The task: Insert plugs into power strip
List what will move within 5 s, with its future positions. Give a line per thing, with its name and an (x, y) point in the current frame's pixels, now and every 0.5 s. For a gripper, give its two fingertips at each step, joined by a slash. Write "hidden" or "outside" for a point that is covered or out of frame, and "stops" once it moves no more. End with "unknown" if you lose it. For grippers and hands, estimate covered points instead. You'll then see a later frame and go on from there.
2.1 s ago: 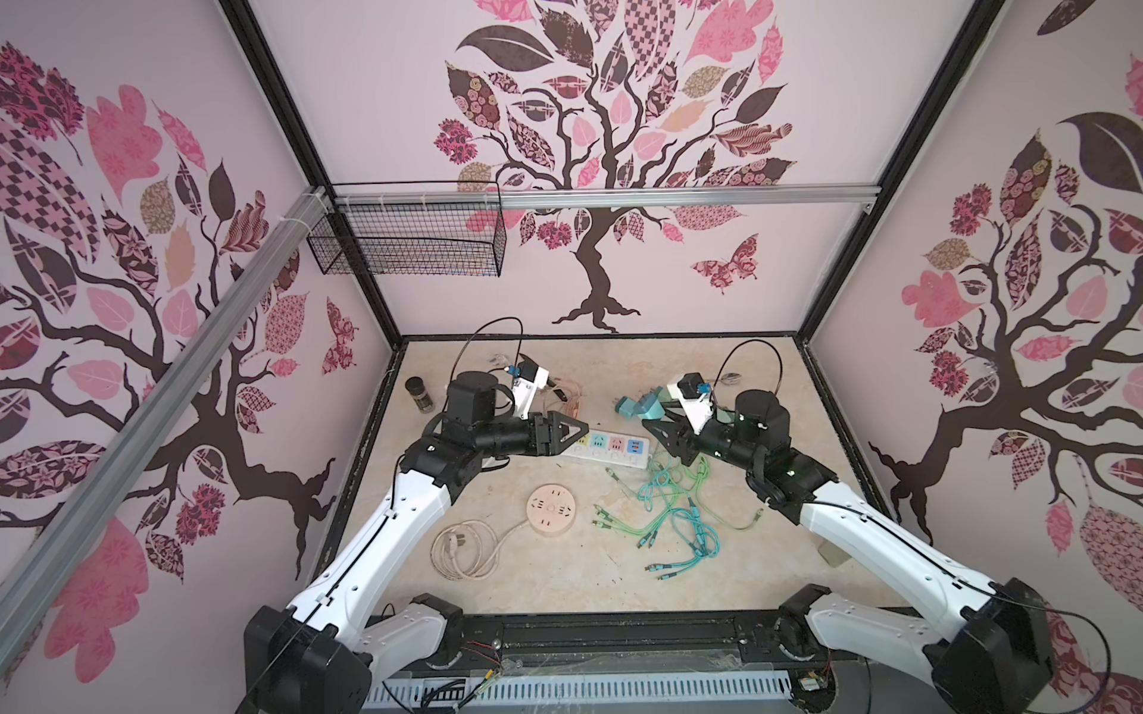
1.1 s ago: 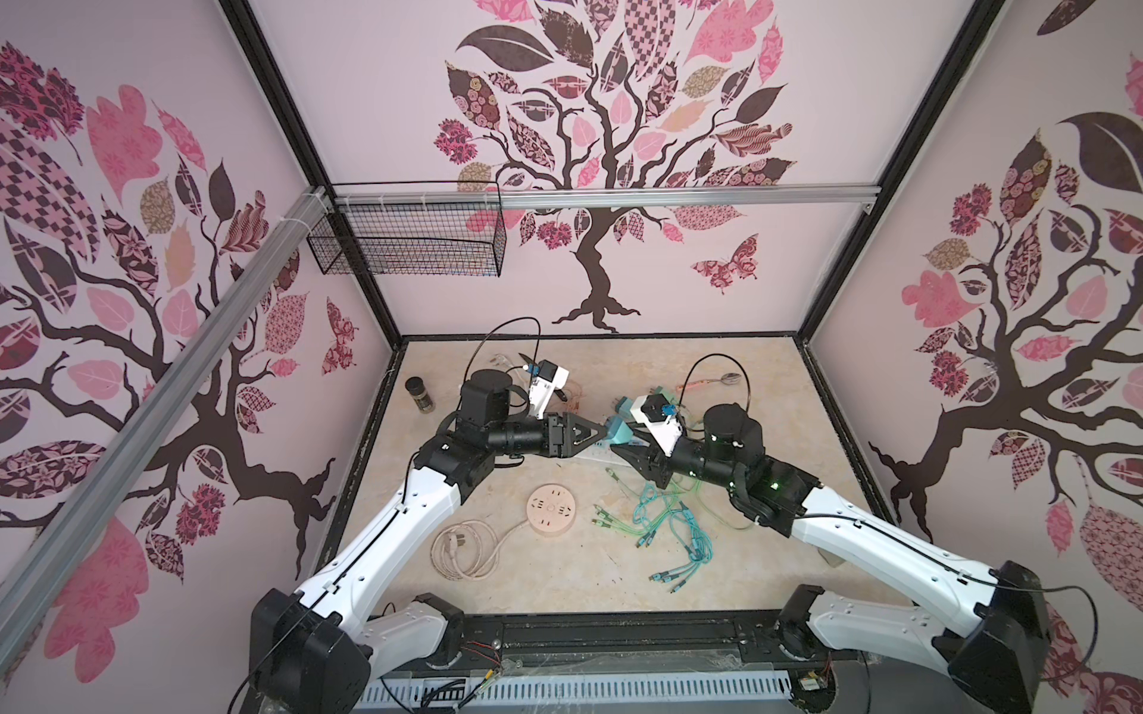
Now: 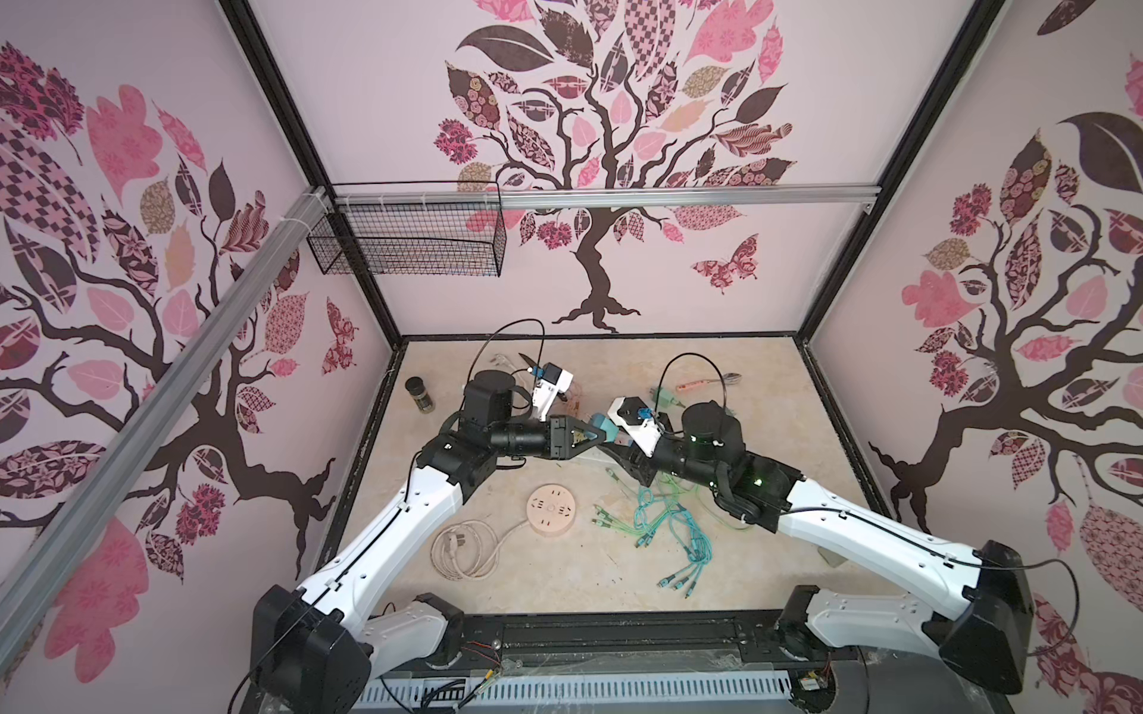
teal plug adapter: (604, 428) (605, 430) (602, 414) (598, 406) (597, 403) (599, 406) (607, 409) (613, 411) stops
teal charging cable: (675, 532) (675, 532) (675, 532) (675, 528) (675, 526) (675, 523) (674, 517) (673, 511) (668, 504) stops
robot's left gripper: (597, 436)/(604, 436) (597, 436)/(604, 436) (595, 422)/(602, 423) (591, 409)/(597, 411) (588, 407)/(593, 410) (601, 414)/(606, 419) (603, 413)/(608, 418) (610, 418)/(614, 424) (610, 417)/(614, 423) (612, 420)/(616, 425) (609, 427)/(614, 432)
robot's right gripper: (596, 445)/(608, 425) (603, 450)/(617, 428) (624, 469)/(633, 453) (625, 469)/(625, 455) (621, 455)/(618, 443) (613, 439)/(609, 430) (615, 435)/(610, 426) (619, 424)/(615, 417) stops

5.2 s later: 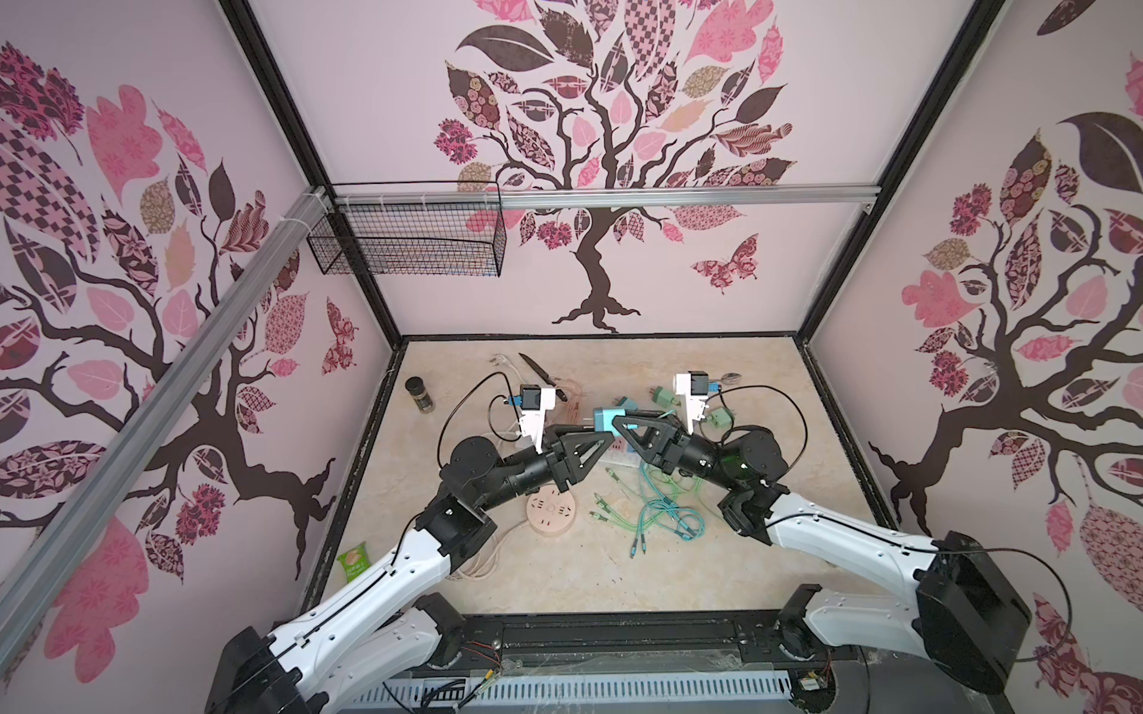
teal plug adapter: (611, 421) (609, 414) (614, 386) (617, 336) (613, 346) (608, 370) (602, 394) (604, 407) (591, 409) (589, 417) (588, 425)
robot's left gripper: (605, 430)/(613, 437) (578, 432)/(590, 439) (559, 446)/(575, 450) (531, 455)/(553, 454) (517, 465)/(542, 464) (505, 466)/(532, 464) stops
robot's right gripper: (615, 418)/(614, 414) (611, 410)/(614, 405) (615, 383)/(621, 375) (621, 331)/(629, 324) (593, 316)/(602, 311) (586, 339)/(593, 332) (595, 394)/(602, 387) (598, 407)/(603, 399) (585, 411)/(589, 401) (579, 424)/(582, 414) (581, 433)/(584, 422)

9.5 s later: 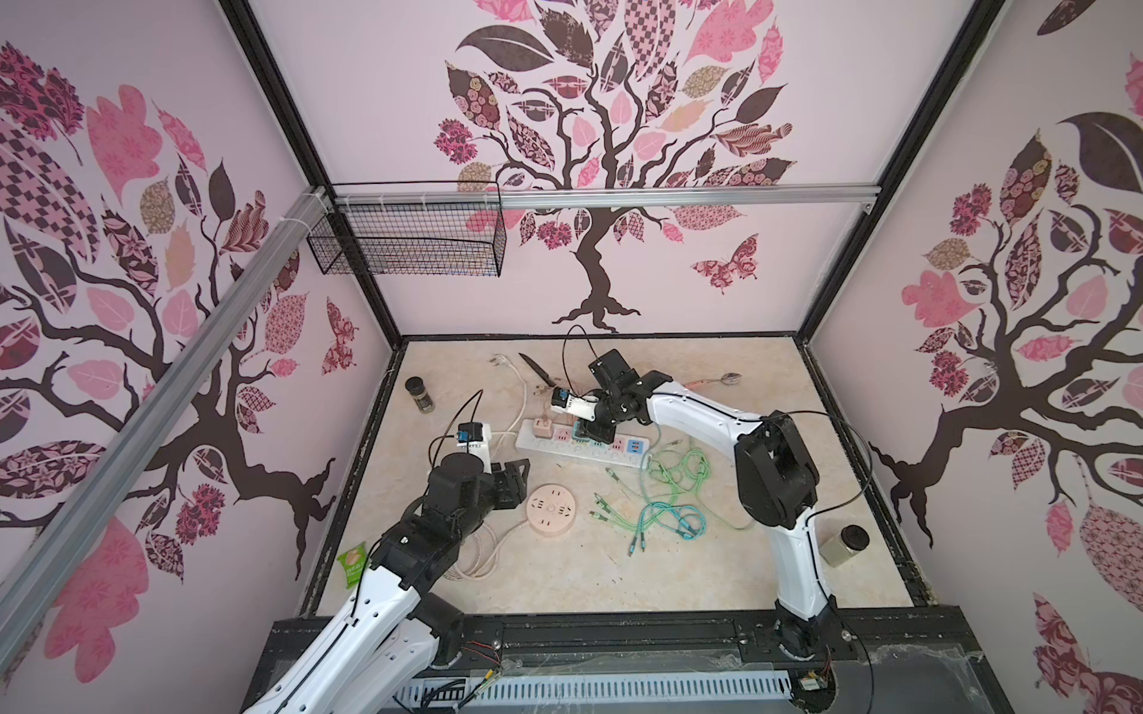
robot's right gripper: (577, 435)/(579, 424) (577, 435)/(579, 424) (576, 435)/(579, 425) (576, 436)/(579, 425) (576, 438)/(578, 427) (576, 438)/(579, 428) (576, 438)/(578, 428) (573, 440)/(578, 428) (581, 441)/(591, 419) (590, 454)/(602, 430) (604, 469)/(611, 448)

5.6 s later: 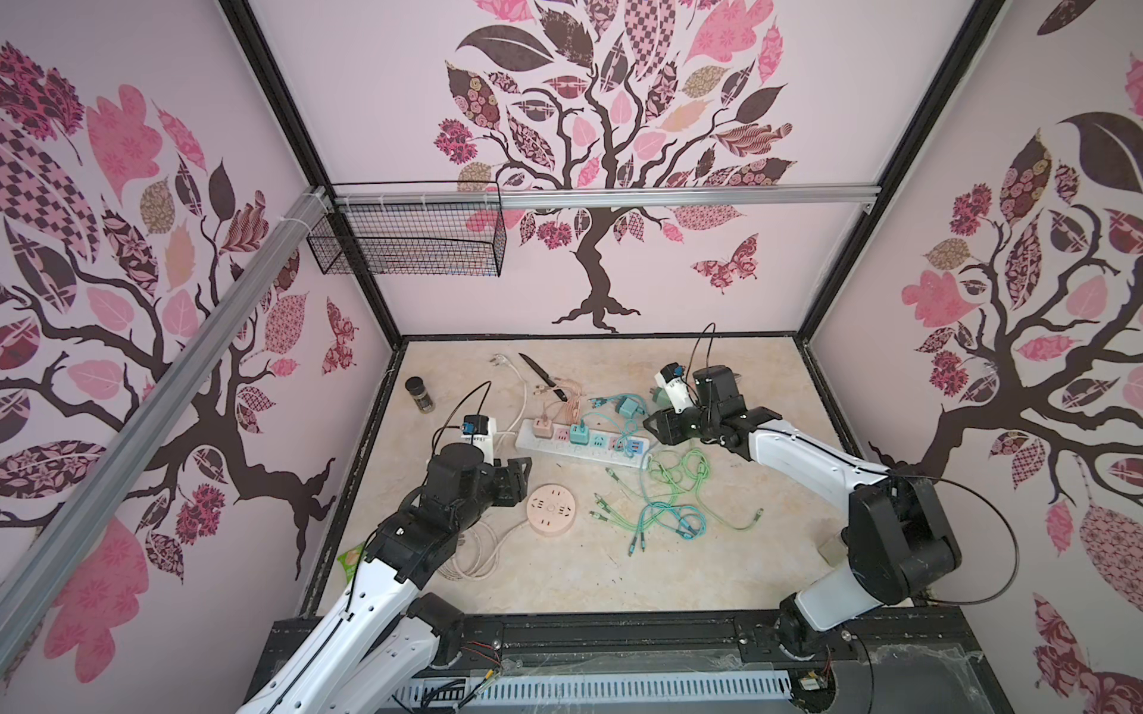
teal charging cable: (659, 487) (659, 487) (659, 487) (659, 487) (656, 481) (652, 472) stops
robot's right gripper: (643, 425)/(658, 419) (651, 428)/(667, 427) (643, 412)/(657, 414) (643, 417)/(655, 419) (642, 419)/(645, 420) (628, 383)/(631, 383) (603, 377)/(605, 377) (602, 386)/(622, 382) (659, 372)/(686, 365) (700, 405)/(731, 409) (716, 405)/(741, 418)

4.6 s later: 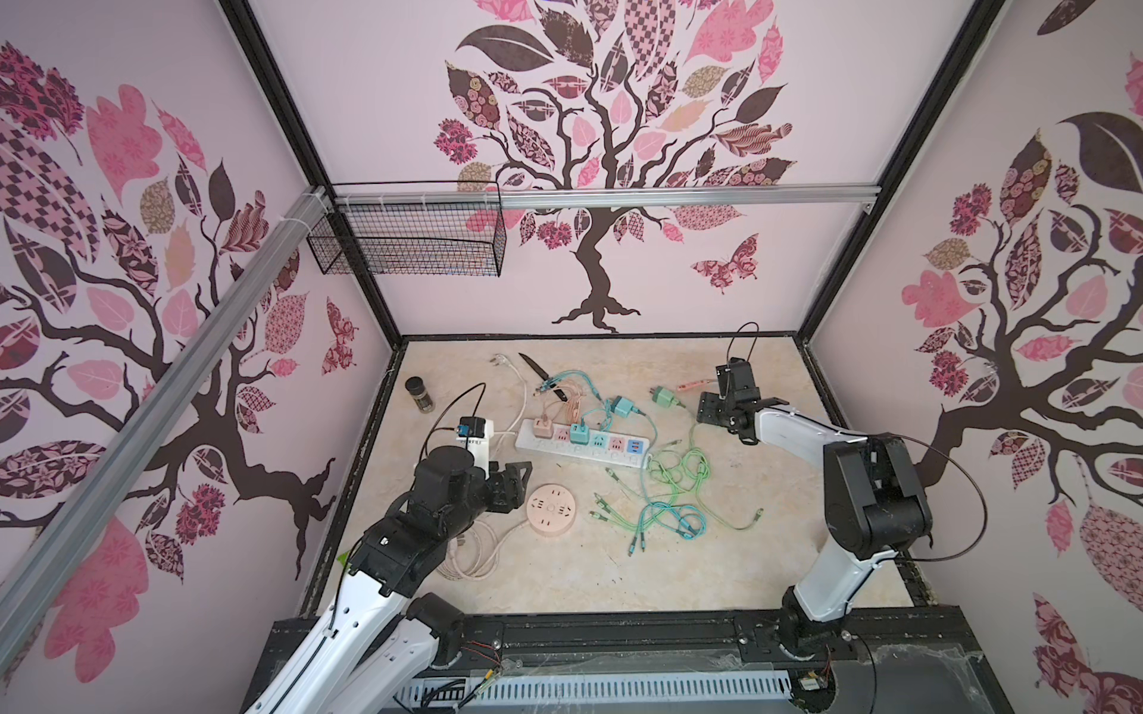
green plug adapter: hidden hidden hidden hidden hidden hidden (709, 389) (679, 388) (661, 397) (636, 422) (618, 446)
green charging cable: (680, 486) (680, 486) (680, 486) (680, 486) (682, 486) (684, 486) (685, 487) (680, 483) (676, 483) (669, 492) (661, 502)
robot's left gripper: (499, 464)/(531, 466) (502, 464)/(533, 467) (502, 464)/(534, 467) (501, 463)/(533, 467) (501, 463)/(532, 467) (503, 464)/(535, 468) (518, 465)/(548, 469) (537, 469)/(564, 474) (554, 464)/(579, 469) (574, 459)/(594, 465) (579, 456)/(598, 461)
robot's right gripper: (705, 406)/(735, 412) (715, 404)/(739, 418) (712, 413)/(732, 427) (710, 408)/(729, 421) (714, 408)/(729, 416) (709, 409)/(726, 414) (702, 393)/(719, 393) (673, 401)/(689, 393) (656, 406)/(668, 392) (626, 435)/(635, 416) (605, 466)/(611, 443)

